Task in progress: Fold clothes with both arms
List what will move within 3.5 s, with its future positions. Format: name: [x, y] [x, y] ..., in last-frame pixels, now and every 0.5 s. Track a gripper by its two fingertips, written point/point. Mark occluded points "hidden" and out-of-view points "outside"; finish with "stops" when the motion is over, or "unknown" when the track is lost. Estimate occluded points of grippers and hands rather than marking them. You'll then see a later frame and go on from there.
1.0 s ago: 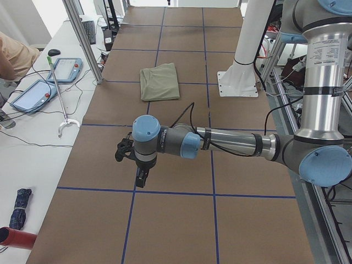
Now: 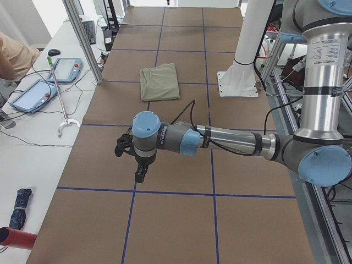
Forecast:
robot's left gripper: [141, 180]/[149, 161] [140, 174]/[148, 156] [139, 171]/[147, 154] [139, 171]/[147, 153] [139, 171]/[147, 153] [139, 171]/[147, 153] [140, 173]/[148, 155] [141, 174]/[149, 156]

